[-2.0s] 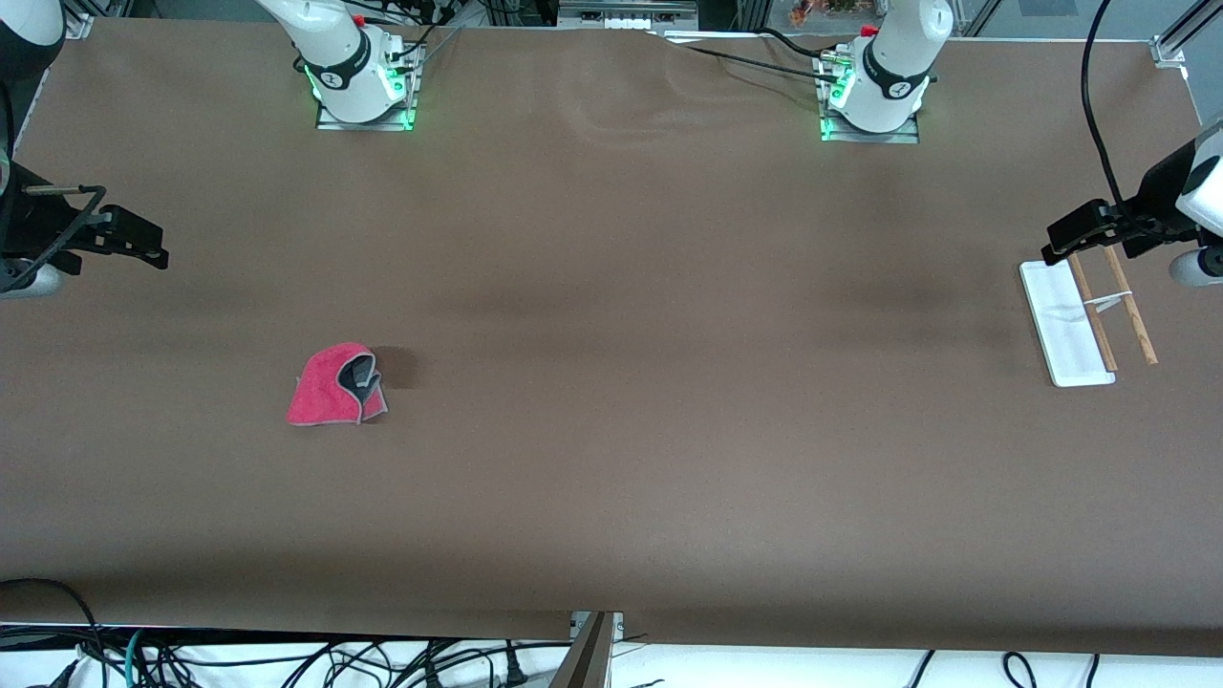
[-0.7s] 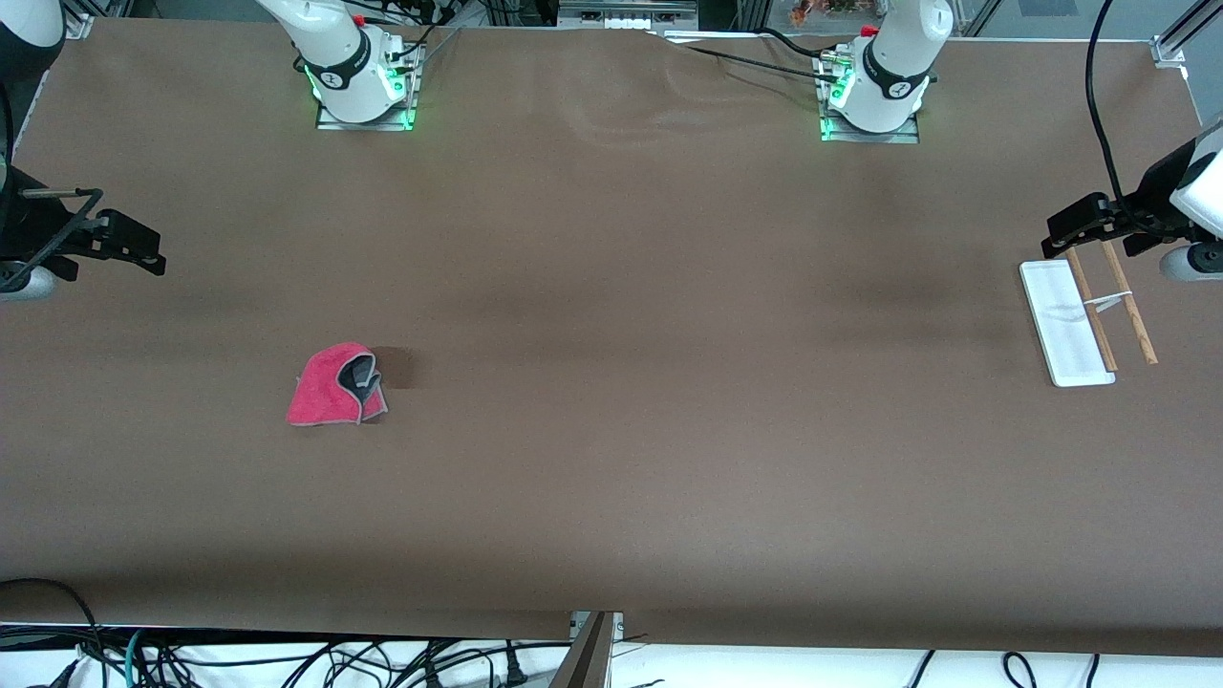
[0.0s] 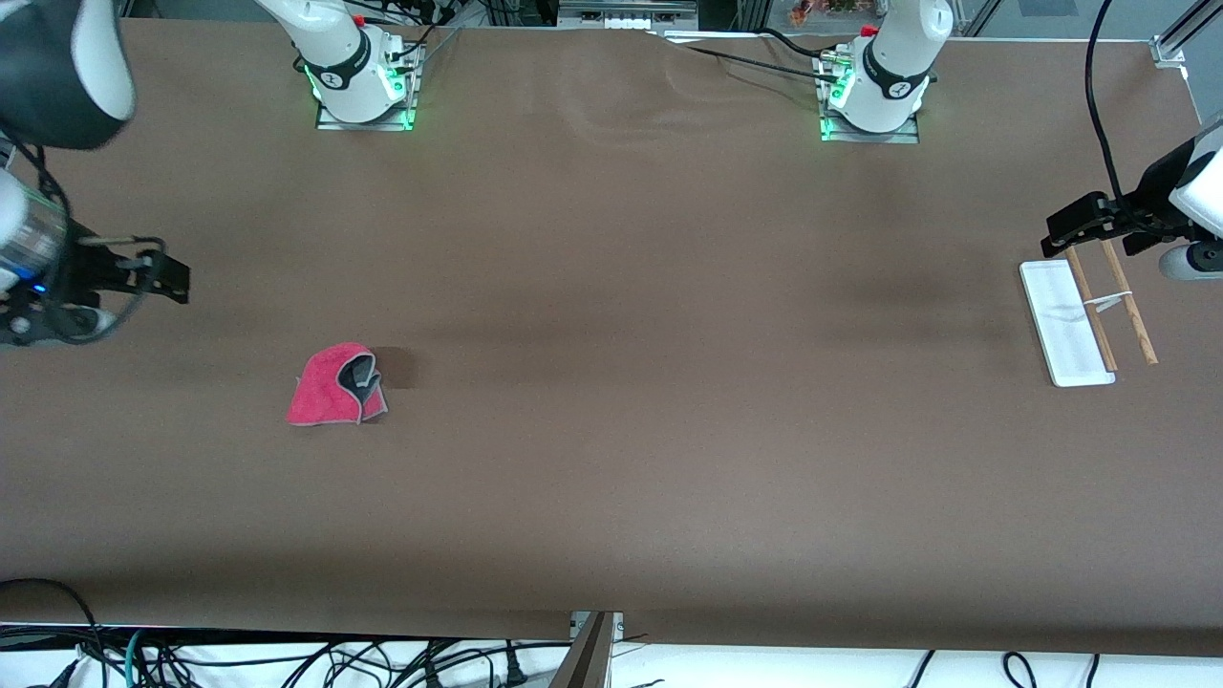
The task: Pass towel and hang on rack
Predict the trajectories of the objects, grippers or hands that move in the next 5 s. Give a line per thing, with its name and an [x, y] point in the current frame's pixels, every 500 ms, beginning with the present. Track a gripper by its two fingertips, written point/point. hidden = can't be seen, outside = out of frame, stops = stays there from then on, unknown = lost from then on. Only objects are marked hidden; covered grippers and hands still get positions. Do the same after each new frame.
pink and grey towel: [338, 386] [338, 386] [338, 386] [338, 386] [338, 386] [342, 390] [390, 386] [441, 383] [492, 379] [570, 341] [651, 300]
robot's left gripper: [1046, 249]/[1122, 247] [1043, 247]/[1118, 245] [1041, 245]/[1117, 244] [1041, 245]/[1117, 243] [1041, 245]/[1117, 243] [1041, 245]/[1117, 243] [1041, 245]/[1117, 243] [1039, 245]/[1115, 244] [1039, 245]/[1115, 244] [1019, 263]/[1091, 262] [1017, 265]/[1087, 270]
robot's right gripper: [103, 304]/[184, 297] [194, 364]/[263, 356] [318, 387]/[377, 388] [349, 371]/[402, 373] [344, 353]/[396, 355] [352, 350]/[366, 350] [337, 367]/[338, 367] [349, 368]/[351, 368] [459, 333]/[460, 333] [609, 280]/[610, 280] [686, 224]/[687, 223]

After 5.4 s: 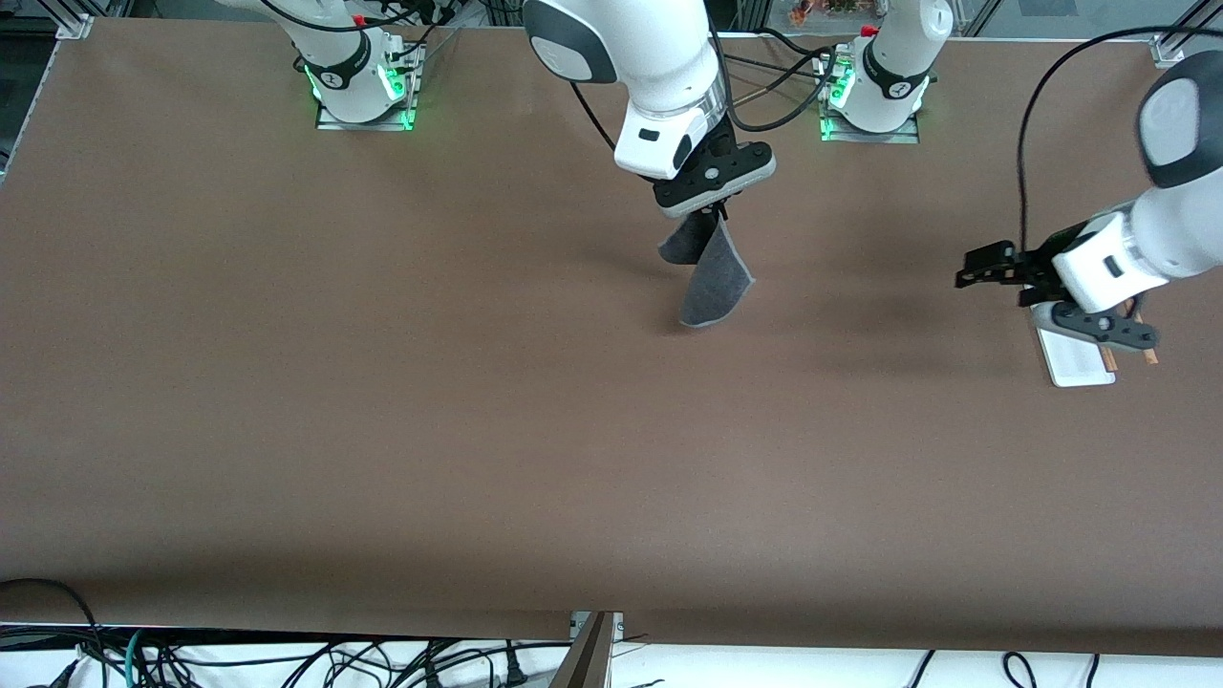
pink and grey towel: [709, 271] [705, 270] [722, 275] [713, 277] [709, 277] [712, 279] [716, 281] [742, 306] [808, 341] [905, 303] [1019, 334]
robot's left gripper: [961, 280]/[1020, 297] [843, 277]/[888, 307] [746, 259]/[787, 297] [733, 271]/[774, 309] [731, 282]/[771, 318] [734, 292]/[761, 317] [747, 306]/[748, 307] [777, 312]/[778, 313] [836, 307]/[837, 308] [960, 281]/[960, 282] [1077, 256]/[1078, 257]
robot's right gripper: [718, 217]/[719, 217] [725, 219]/[726, 218] [729, 223]/[730, 223] [728, 225]/[729, 225] [727, 227]/[728, 226] [727, 227]/[728, 227] [727, 227]/[728, 227] [726, 228]/[729, 227] [667, 262]/[716, 243] [451, 371]/[523, 353] [255, 409]/[329, 403]

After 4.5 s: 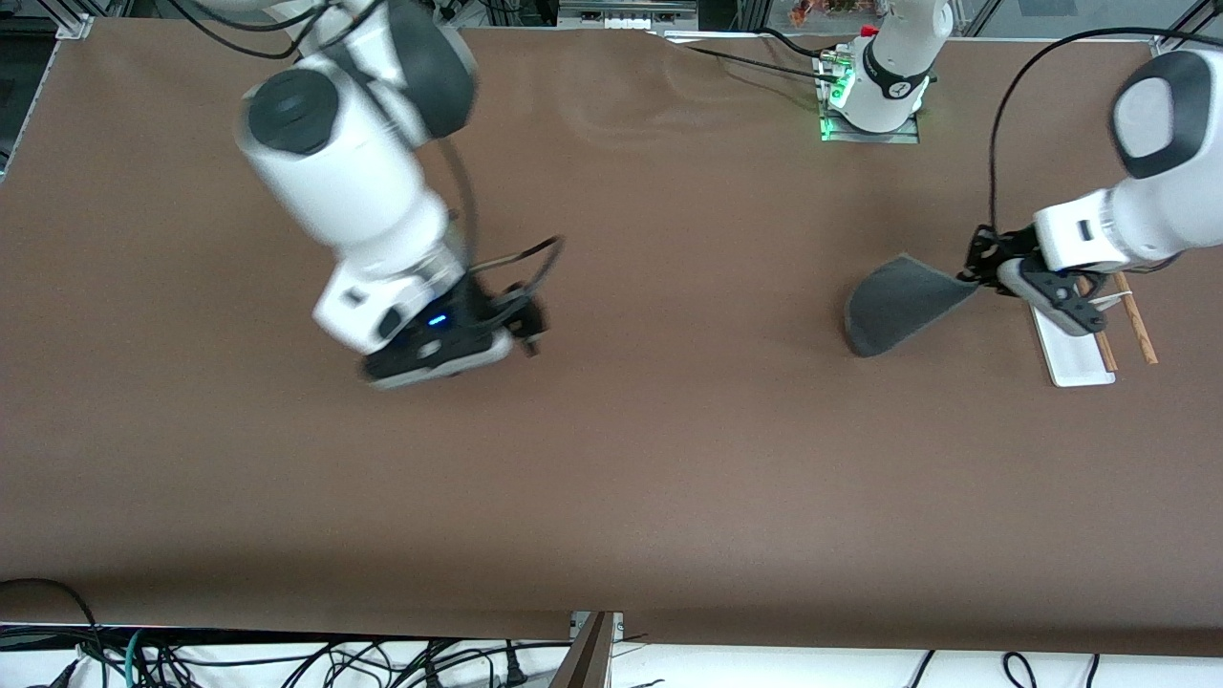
pink and grey towel: [902, 302] [1017, 334] [1062, 311] [1107, 288] [1101, 290] [1093, 293] stops
robot's left gripper: [956, 282]/[957, 283] [1074, 257]/[1074, 258] [1161, 235]/[1162, 236] [1215, 247]/[1215, 248] [1218, 261]/[1219, 263] [1204, 259]/[1218, 275] outside outside [1164, 314]/[1215, 354] [1112, 287]/[1175, 319] [1063, 243]/[1137, 261]
robot's right gripper: [458, 367]/[531, 349] [259, 409]/[333, 403] [124, 345]/[203, 349] [101, 289]/[181, 294] [67, 240]/[145, 247] [55, 232]/[133, 235] [58, 233]/[136, 234] [63, 232]/[141, 234] stops

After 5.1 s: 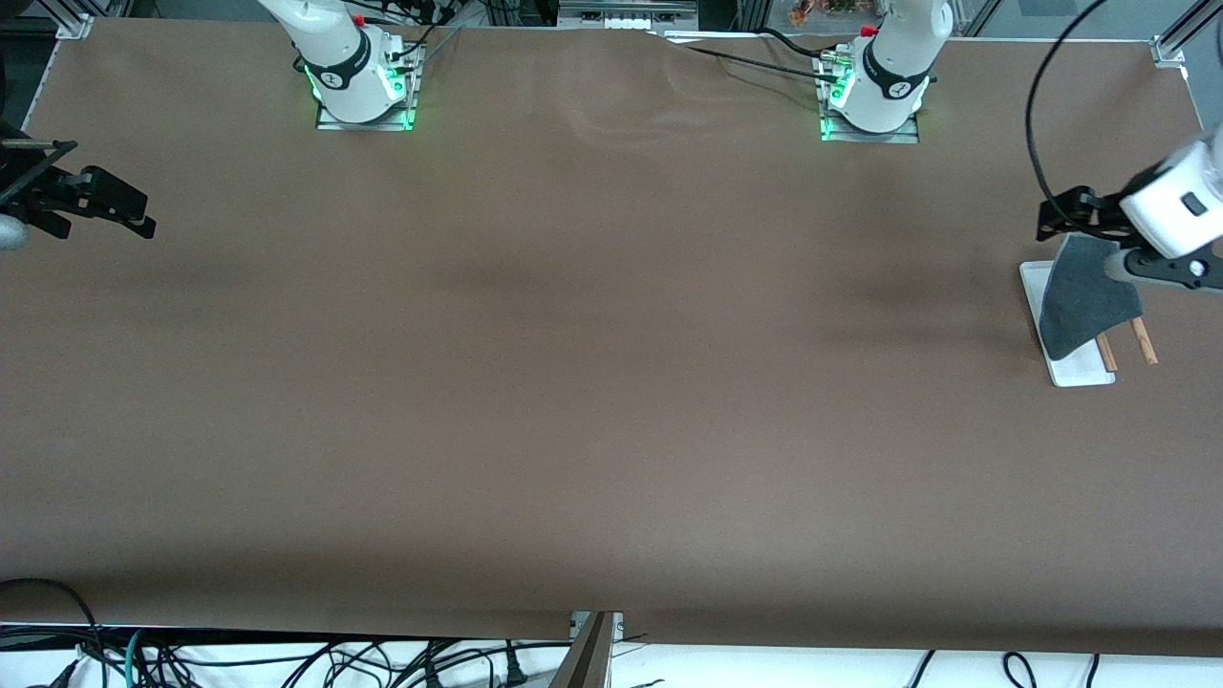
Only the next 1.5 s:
robot's left gripper: [1042, 234]/[1118, 246] [1029, 228]/[1103, 230] stops

